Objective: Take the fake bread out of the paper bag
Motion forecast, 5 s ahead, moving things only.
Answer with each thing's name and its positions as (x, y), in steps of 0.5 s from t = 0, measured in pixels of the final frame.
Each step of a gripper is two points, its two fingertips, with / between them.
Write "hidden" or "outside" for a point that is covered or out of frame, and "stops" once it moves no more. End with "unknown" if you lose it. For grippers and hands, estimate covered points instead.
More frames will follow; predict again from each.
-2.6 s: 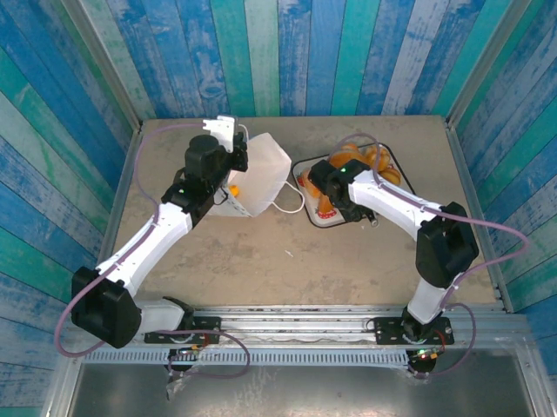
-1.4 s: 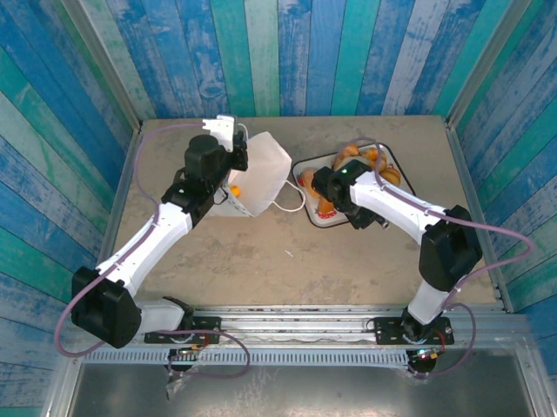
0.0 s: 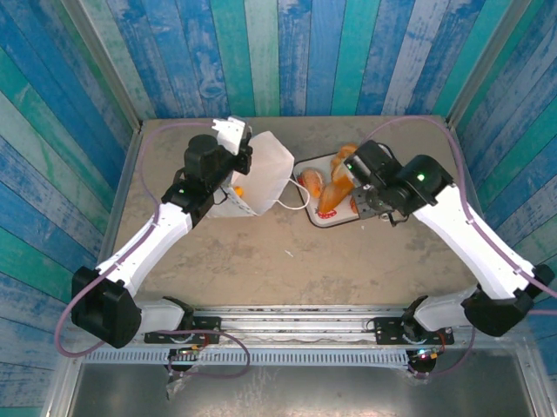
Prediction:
white paper bag: (246, 176) (249, 179) (246, 184) (244, 189) (241, 189) (238, 186) (236, 187) stops
yellow braided bread: (232, 190) (237, 193) (233, 194) (230, 195) (228, 195) hidden hidden hidden hidden hidden (240, 199)
metal tongs: (361, 191) (308, 189) (285, 199) (263, 210) (257, 211) (252, 208) (247, 206) (242, 205) (241, 204) (254, 205) (265, 206)
robot's left gripper: (250, 135)/(250, 135) (259, 139)/(259, 139) (259, 154)/(259, 154) (258, 153)/(258, 153) (264, 165)/(264, 165) (266, 168)/(266, 168) (267, 169)/(267, 169) (265, 164)/(265, 164) (265, 163)/(265, 163) (268, 171)/(268, 171) (265, 169)/(265, 169)
robot's right gripper: (364, 202)/(375, 198) (308, 200)/(317, 198) (280, 217)/(288, 216) (265, 221)/(273, 221) (261, 226)/(271, 226) (257, 221)/(269, 222) (251, 220)/(262, 222) (243, 219)/(255, 221) (246, 218)/(251, 219) (259, 217)/(265, 217) (270, 218)/(276, 218)

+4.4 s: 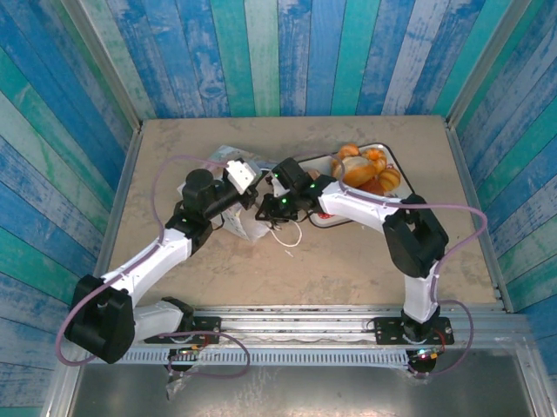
metal tongs: (252, 205) (264, 206) (271, 205) (269, 207) (268, 209) (271, 212) (272, 213) (272, 214) (265, 209) stops
robot's right gripper: (257, 218)/(263, 219) (268, 218)/(274, 218) (275, 217)/(281, 218) (272, 219)/(282, 220) (269, 219)/(281, 222) (272, 220)/(282, 224) (279, 221)/(290, 225) (274, 223)/(284, 227) (267, 217)/(276, 222) stops

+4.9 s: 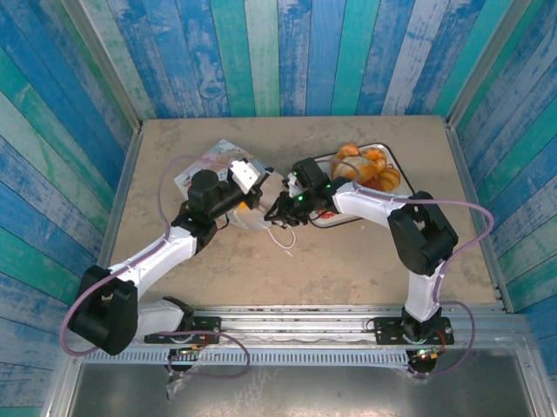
yellow braided bread: (244, 199) (252, 185) (279, 188) (318, 205) (331, 212) (337, 216) stops
metal tongs: (265, 209) (278, 204) (306, 210) (342, 228) (353, 234) (358, 235) (353, 232) (351, 229) (358, 228) (364, 227) (385, 222)
robot's left gripper: (273, 170)/(273, 170) (266, 164)/(266, 164) (259, 155)/(259, 155) (258, 154)/(258, 154) (258, 155)/(258, 155) (259, 155)/(259, 155) (259, 155)/(259, 155) (260, 156)/(260, 156) (258, 155)/(258, 155) (258, 155)/(258, 155) (254, 142)/(254, 142)
robot's right gripper: (266, 219)/(272, 222) (278, 214)/(284, 216) (305, 221)/(311, 223) (343, 239)/(349, 241) (355, 249)/(361, 253) (352, 243)/(357, 247) (348, 241)/(356, 247) (350, 240)/(362, 249) (357, 242)/(367, 248) (363, 239)/(374, 245) (382, 235)/(392, 240)

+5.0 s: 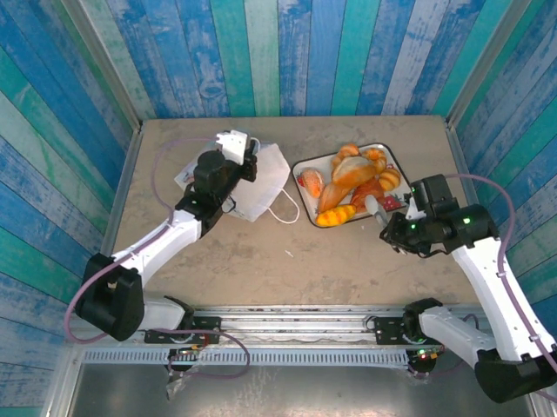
white paper bag: (236, 177) (238, 174) (232, 168) (234, 156) (243, 144) (257, 144) (250, 149) stops
metal tongs: (385, 222) (396, 226) (351, 225) (322, 220) (307, 214) (304, 213) (303, 215) (300, 226) (297, 238) (295, 247) (296, 249)
robot's left gripper: (254, 143)/(254, 143) (224, 119)/(224, 119) (197, 115)/(197, 115) (199, 103)/(199, 103) (213, 88)/(213, 88) (213, 102)/(213, 102) (209, 130)/(202, 121) (214, 129)/(208, 111) (206, 135)/(206, 116) (197, 155)/(201, 137) (185, 168)/(198, 152)
robot's right gripper: (381, 235)/(392, 240) (391, 241)/(402, 244) (350, 236)/(361, 236) (309, 227)/(319, 225) (306, 225)/(316, 222) (304, 224)/(314, 221) (303, 225)/(313, 222) (303, 232)/(314, 229) (301, 244)/(313, 240) (297, 265)/(313, 259) (297, 265)/(315, 259)

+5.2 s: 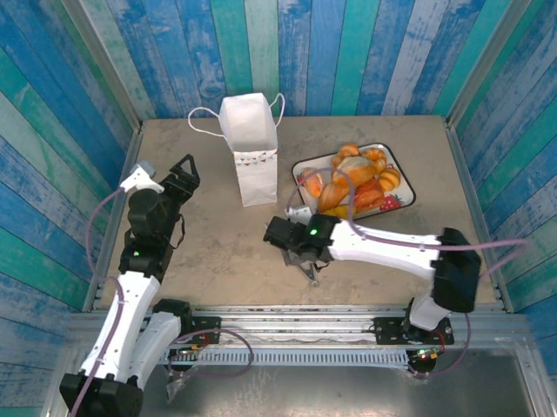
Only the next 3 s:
robot's left gripper: (174, 174)/(190, 157) (166, 194)/(189, 180) (168, 192)/(197, 185) (173, 182)/(204, 181) (180, 191)/(210, 191) (174, 186)/(203, 184) (174, 187)/(203, 184)
robot's right gripper: (292, 249)/(321, 240) (369, 200)/(407, 205) (414, 197)/(449, 211) (413, 189)/(447, 199) (408, 187)/(441, 196) (395, 191)/(427, 196) (383, 187)/(415, 188)

